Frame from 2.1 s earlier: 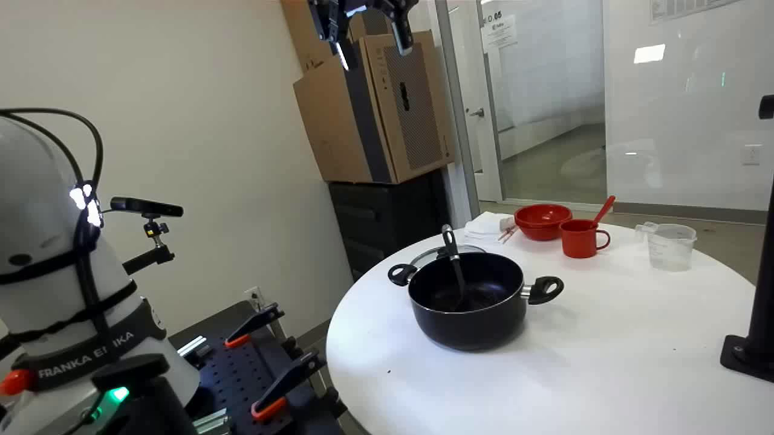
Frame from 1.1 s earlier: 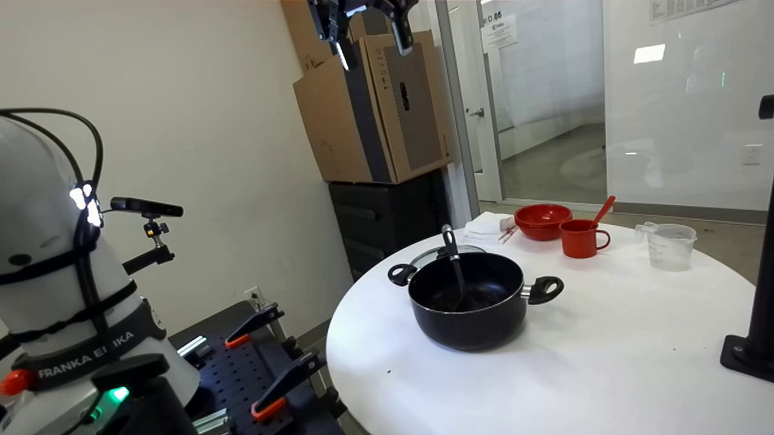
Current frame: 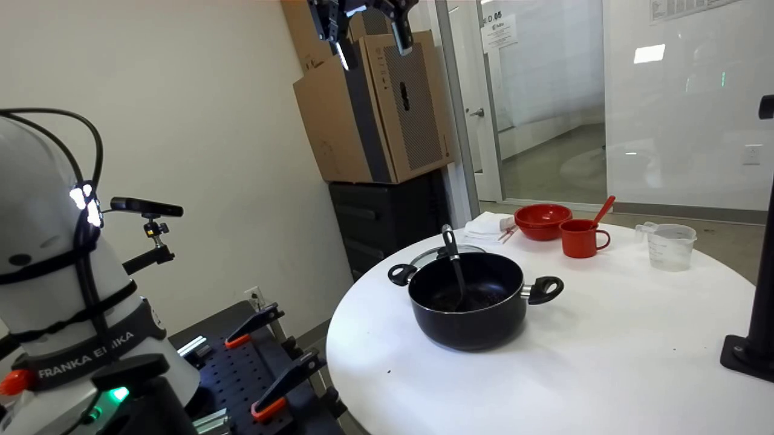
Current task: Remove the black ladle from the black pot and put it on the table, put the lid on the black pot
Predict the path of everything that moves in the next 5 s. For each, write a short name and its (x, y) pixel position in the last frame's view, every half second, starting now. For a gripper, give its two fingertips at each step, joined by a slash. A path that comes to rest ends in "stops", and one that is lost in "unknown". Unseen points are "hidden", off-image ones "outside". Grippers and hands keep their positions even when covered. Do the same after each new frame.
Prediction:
gripper: (409, 53)/(359, 69) (408, 55)/(359, 71) (422, 86)/(373, 98) (427, 87)/(378, 100) (427, 87)/(378, 99) (427, 87)/(378, 99) (435, 85)/(382, 100) (474, 75)/(424, 95) (500, 112)/(456, 128) (499, 114)/(456, 129) (480, 150)/(441, 160)

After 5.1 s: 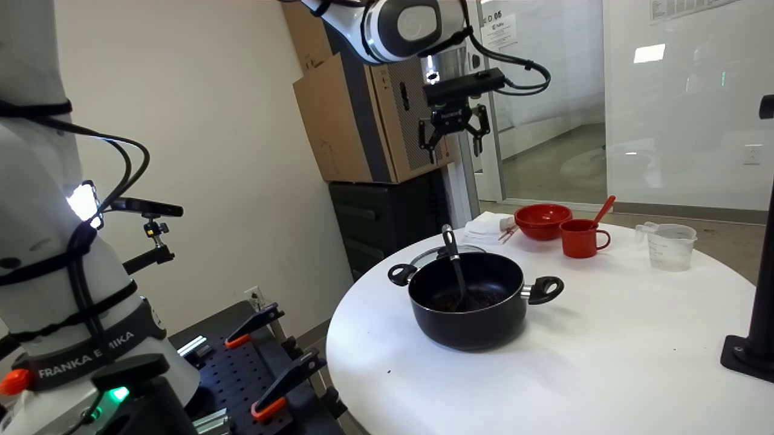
gripper: (477, 156)/(439, 165) (467, 192)/(433, 202) (482, 202)/(450, 217) (475, 213)/(444, 227) (468, 218)/(437, 231) (472, 228)/(440, 240) (459, 224)/(429, 235) (466, 216)/(435, 227) (469, 221)/(438, 232) (466, 223)/(437, 234) (458, 236)/(444, 241)

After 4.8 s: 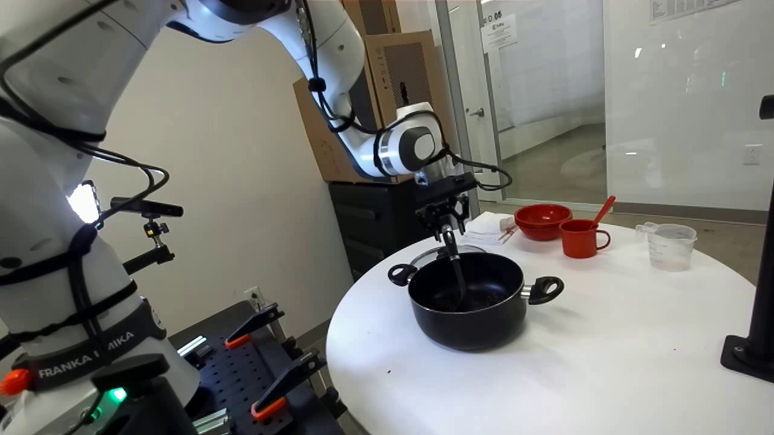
black ladle: (460, 277) (466, 275) (469, 262) (472, 234) (491, 215) (549, 220) (600, 231) (601, 289) (580, 309) (574, 340) (568, 366)
gripper: (462, 232)/(441, 240) (457, 236)/(446, 239) (456, 216)/(445, 220) (449, 175)/(438, 179) (474, 162)/(461, 166) (544, 144)/(527, 151) (637, 140)/(614, 147) (675, 198)/(651, 201) (647, 228)/(626, 229) (633, 252)/(613, 252) (645, 295)/(623, 291)

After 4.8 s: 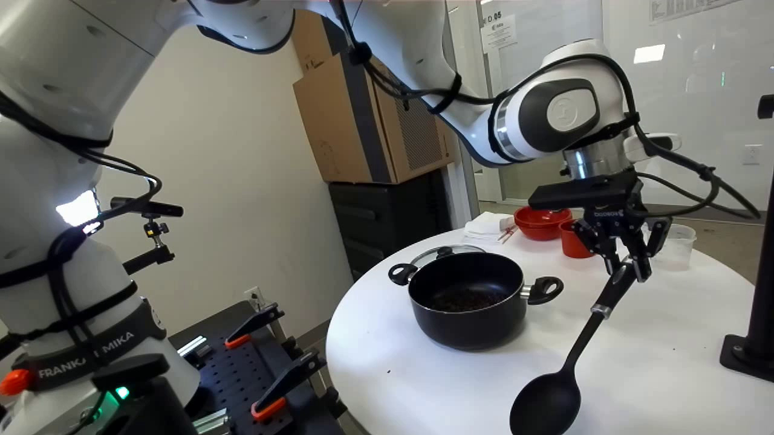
black ladle: (572, 359) (564, 375) (564, 384) (559, 386) (550, 394) (539, 405) stops
gripper: (644, 279)/(621, 277) (635, 303)/(613, 298) (633, 319)/(612, 314) (632, 329)/(611, 323) (625, 352)/(604, 345) (623, 369)/(597, 358) (644, 361)/(587, 339) (650, 288)/(593, 280) (612, 173)/(565, 183) (536, 128)/(500, 142) (492, 167)/(459, 177)

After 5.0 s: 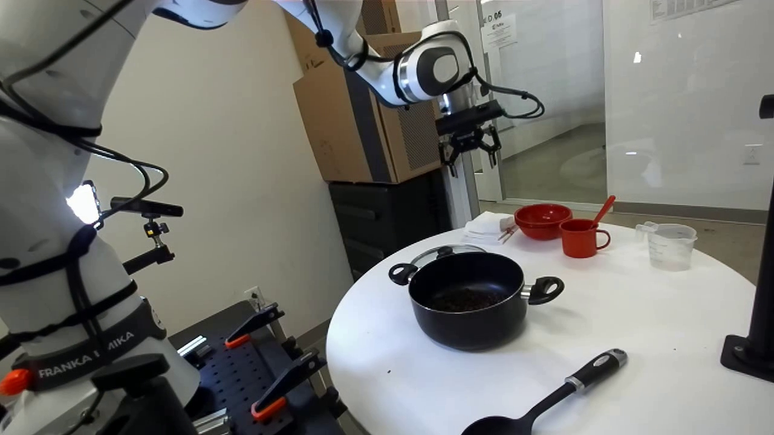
glass lid with black knob: (449, 261) (449, 261) (449, 261) (449, 261) (449, 261) (449, 261) (449, 261) (449, 261) (451, 261) (450, 258) (443, 228)
gripper: (492, 167)/(459, 177) (476, 187)/(444, 196) (474, 197)/(442, 204) (461, 218)/(430, 223) (453, 228)/(424, 234) (473, 236)/(444, 243) (472, 242)/(443, 249) (464, 245)/(437, 253) (460, 252)/(442, 257) (457, 251)/(442, 255) (449, 220)/(434, 224)

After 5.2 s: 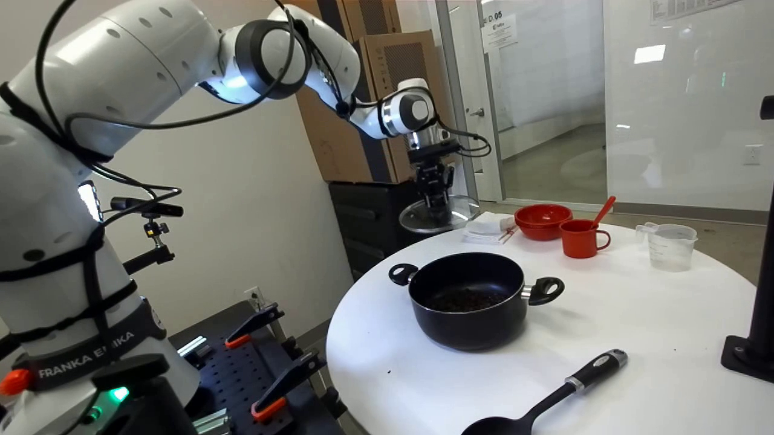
glass lid with black knob: (440, 214) (442, 188) (457, 182) (452, 195) (437, 249) (435, 256) (433, 263) (448, 265) (458, 277) (467, 277) (472, 277)
gripper: (446, 201)/(431, 205) (449, 175)/(433, 179) (465, 168)/(447, 173) (462, 180)/(444, 184) (447, 235)/(428, 238) (444, 249)/(424, 253) (443, 246)/(421, 250) (459, 246)/(437, 250) (467, 258)/(444, 262) (482, 255)/(460, 260) (480, 261)/(458, 266)

